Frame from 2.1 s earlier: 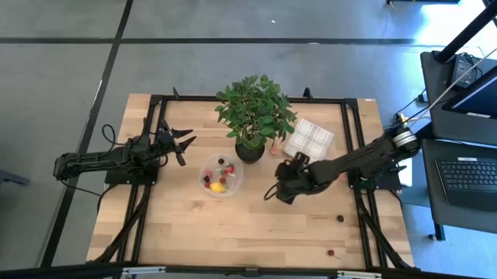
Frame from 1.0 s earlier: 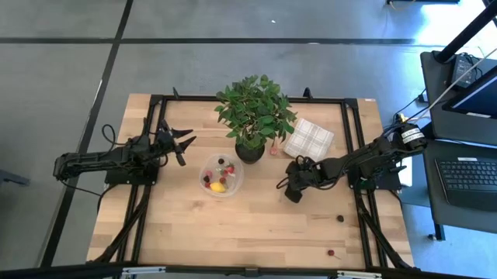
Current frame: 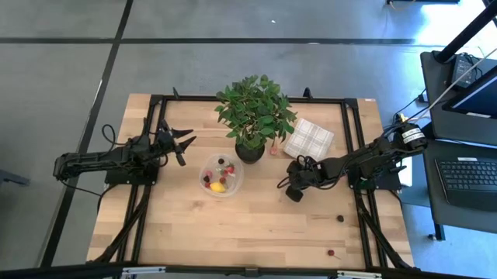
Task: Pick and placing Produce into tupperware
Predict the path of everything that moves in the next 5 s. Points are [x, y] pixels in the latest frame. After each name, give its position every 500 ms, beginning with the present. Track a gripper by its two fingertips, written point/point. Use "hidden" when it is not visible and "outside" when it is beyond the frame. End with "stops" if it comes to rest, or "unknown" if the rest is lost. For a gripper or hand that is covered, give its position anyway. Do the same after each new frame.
potted plant: [255, 118] [255, 118] [255, 118] [255, 118] [254, 118] [236, 133] [210, 165] [210, 181] [208, 180] [205, 177] [204, 177]
dark red berry: hidden hidden [265, 180] [241, 180] [222, 180] [222, 181] hidden [225, 183] stops
robot's right gripper: [290, 181]/[292, 179] [288, 182]/[289, 180] [258, 180]/[258, 177] [235, 173]/[235, 171] [225, 181]/[225, 179] [227, 183]/[227, 181] [227, 184]/[228, 181] [227, 183]/[227, 181] [227, 186]/[228, 179] [227, 185]/[227, 174] [237, 158]/[239, 148]

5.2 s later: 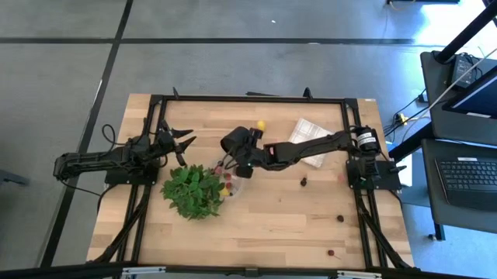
potted plant: [204, 177] [205, 178] [224, 182] [255, 179] [262, 134] [255, 107] [244, 103] [242, 103] [238, 98] [236, 98] [231, 111]
clear plastic container: [222, 179] [225, 179] [226, 185] [228, 194] stops
dark red berry: [228, 185] [228, 185] [228, 185] hidden [235, 196] stops
yellow lemon: [223, 191] [223, 192] [225, 198] [229, 208] stops
robot's right gripper: [237, 152]/[240, 143] [238, 147]/[242, 137] [241, 141]/[242, 140] [242, 140]/[242, 140] [256, 110]/[256, 110] [259, 117]/[259, 117] [257, 123]/[257, 123] [254, 123]/[257, 122] [252, 122]/[259, 119] [257, 107]/[265, 104] [270, 116]/[276, 109]

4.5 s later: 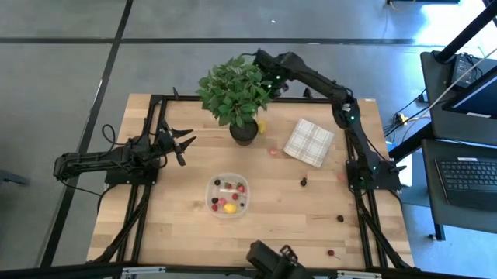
potted plant: [236, 98] [231, 111] [231, 102] [235, 100] [240, 98] stops
pink raspberry: [273, 152] [273, 152] [273, 152] [273, 152] [273, 152] [273, 152] [273, 152] [273, 152] [273, 152] [273, 152] [261, 163]
robot's right gripper: [257, 107]/[265, 104] [270, 116]/[276, 109] [266, 105]/[272, 99] [280, 95]/[287, 91] [289, 99]/[296, 94] [291, 117]/[296, 112] [276, 145]/[277, 136] [274, 155]/[275, 146] [271, 158]/[273, 149] [272, 155]/[272, 152] [262, 160]/[263, 156]

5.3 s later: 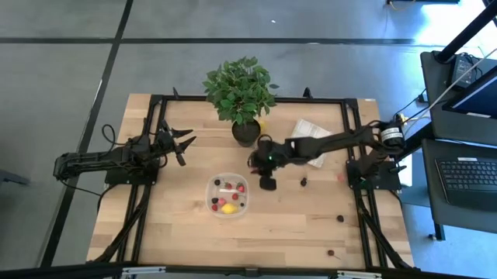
pink raspberry: [253, 169] [241, 184] [238, 188] [233, 191] [226, 191] [218, 190] stops
blueberry: [305, 179] [305, 179] [305, 179] [305, 179] [305, 179] [305, 179] hidden hidden hidden hidden [294, 181]
robot's right gripper: [252, 174]/[251, 169] [239, 188]/[238, 184] [238, 191]/[238, 186] [239, 193]/[237, 184] [250, 179]/[249, 169] [280, 158]/[282, 149] [293, 180]/[295, 172] [301, 185]/[304, 176] [302, 188]/[306, 180] [303, 186]/[306, 178] [303, 184]/[304, 181]

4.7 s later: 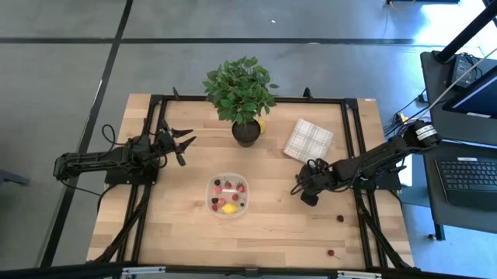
blackberry: hidden hidden hidden hidden [248, 183] [229, 196] stops
robot's right gripper: [303, 186]/[306, 180] [302, 184]/[303, 182] [302, 183]/[303, 183] [291, 174]/[291, 174] [251, 185]/[251, 185] [228, 195]/[228, 195] [230, 193]/[230, 193] [230, 194]/[229, 192] [233, 188]/[232, 183] [256, 177]/[257, 172] [286, 184]/[287, 179]

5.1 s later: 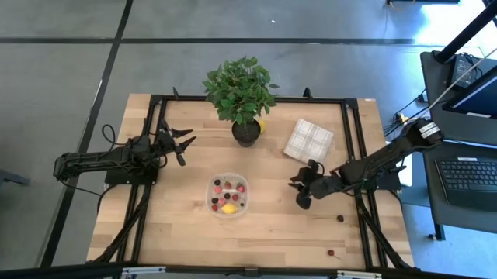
blueberry: [294, 181] [294, 181] [294, 181] [293, 181] [290, 181] [286, 182] [257, 179] hidden hidden hidden hidden
robot's right gripper: [289, 185]/[290, 180] [291, 183]/[293, 177] [291, 185]/[295, 174] [291, 185]/[295, 176] [292, 183]/[294, 178] [290, 183]/[291, 180] [255, 182]/[256, 179] [229, 186]/[229, 183] [229, 192]/[229, 189] [230, 194]/[229, 187] [250, 196]/[250, 189]

